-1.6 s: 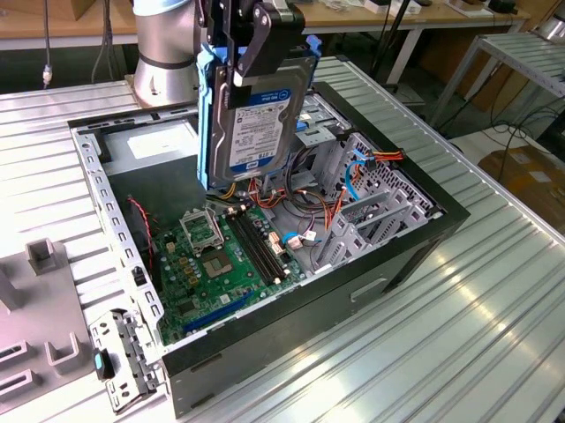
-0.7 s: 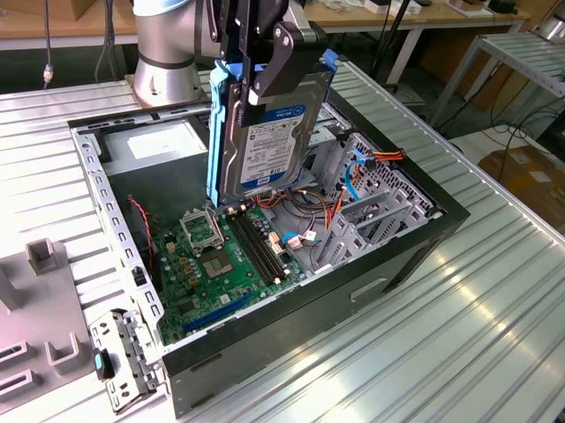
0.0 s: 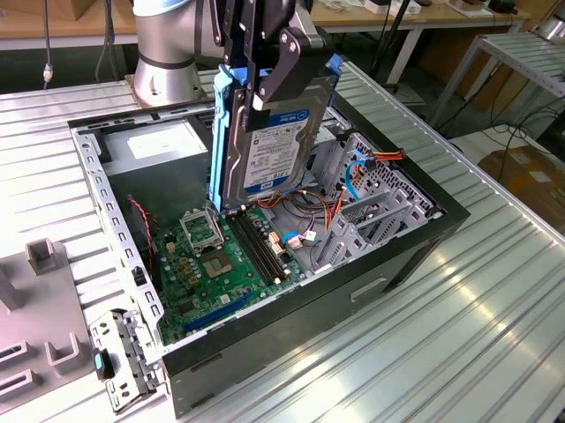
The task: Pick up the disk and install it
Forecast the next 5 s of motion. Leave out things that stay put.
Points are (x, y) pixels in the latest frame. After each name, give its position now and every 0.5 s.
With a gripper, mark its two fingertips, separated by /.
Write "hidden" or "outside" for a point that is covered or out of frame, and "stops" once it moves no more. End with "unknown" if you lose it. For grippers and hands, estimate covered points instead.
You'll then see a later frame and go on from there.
hard disk in blue caddy: (270, 138) (285, 146) (301, 151) (320, 153) (339, 155) (358, 157) (375, 161) (390, 167) (406, 163) (417, 162) (411, 163)
gripper: (245, 110)/(259, 129) (257, 121)/(273, 140) (282, 118)/(298, 137) (306, 114)/(322, 132) (326, 129)/(344, 147) (349, 128)/(367, 146) (362, 135)/(381, 154) (383, 136)/(402, 154) (400, 133)/(418, 150) (411, 131)/(429, 148) (406, 132)/(424, 148)

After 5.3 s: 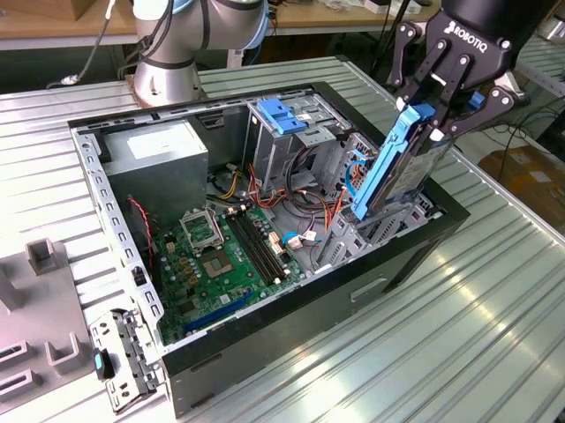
hard disk in blue caddy: (407, 163) (404, 164) (400, 165) (398, 166) (395, 165) (393, 165) (392, 166) (392, 168) (392, 168) (391, 171) (389, 174)
gripper: (402, 133)/(419, 149) (394, 132)/(411, 148) (394, 136)/(411, 151) (394, 137)/(410, 152) (391, 136)/(407, 151) (389, 137)/(405, 152) (388, 140)/(404, 155) (387, 142)/(403, 157) (387, 142)/(403, 157) (386, 144)/(402, 159) (384, 149)/(399, 164)

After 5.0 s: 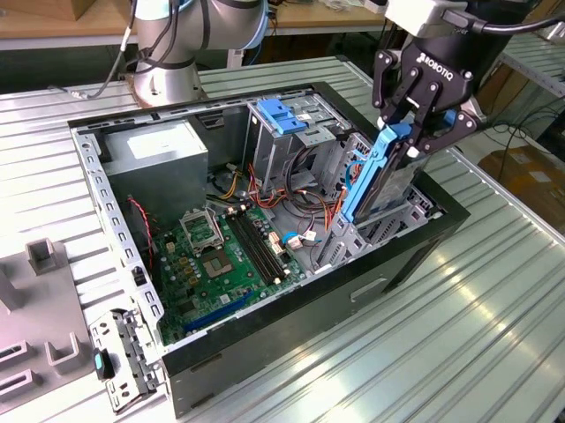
hard disk in blue caddy: (389, 174) (388, 178) (386, 182) (384, 185) (382, 191) (379, 197) (376, 202) (374, 208) (365, 222) (356, 236) (356, 236)
gripper: (384, 149)/(399, 164) (381, 155)/(396, 170) (380, 159)/(395, 174) (380, 160)/(394, 175) (377, 167)/(392, 182) (374, 175)/(388, 190) (371, 181)/(385, 196) (369, 188)/(382, 203) (367, 192)/(380, 207) (364, 188)/(384, 210) (364, 188)/(384, 210)

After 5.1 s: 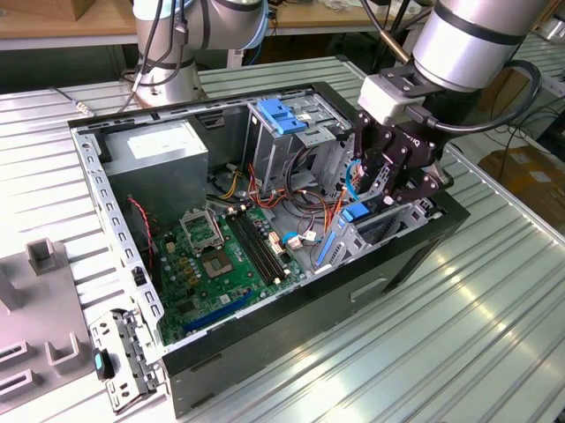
gripper: (364, 188)/(384, 209) (370, 196)/(377, 203) (373, 199)/(373, 200) (373, 199)/(373, 200) (373, 199)/(373, 200) (374, 199)/(374, 200) (377, 198)/(378, 198) (381, 196)/(382, 197) stops

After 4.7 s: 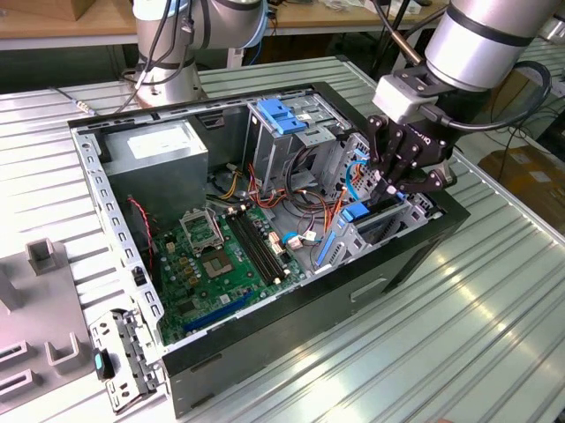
gripper: (383, 196)/(383, 196) (383, 196)/(383, 196) (388, 194)/(388, 194) (395, 188)/(395, 189) (398, 185)/(398, 185) (399, 184)/(399, 184) (402, 183)/(402, 183) (403, 181)/(404, 182) stops

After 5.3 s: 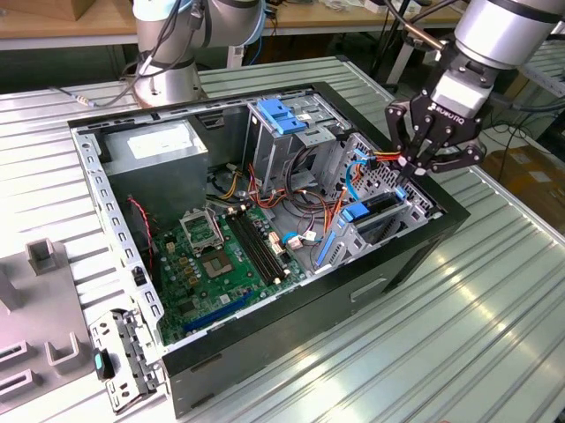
gripper: (405, 178)/(406, 179) (407, 174)/(408, 175) (408, 173)/(409, 173) (408, 172)/(409, 173) (405, 165)/(405, 166) (406, 164)/(406, 164) (406, 164)/(406, 164) (404, 160)/(413, 163) (407, 159)/(416, 162) (410, 156)/(419, 158) (410, 152)/(419, 155)

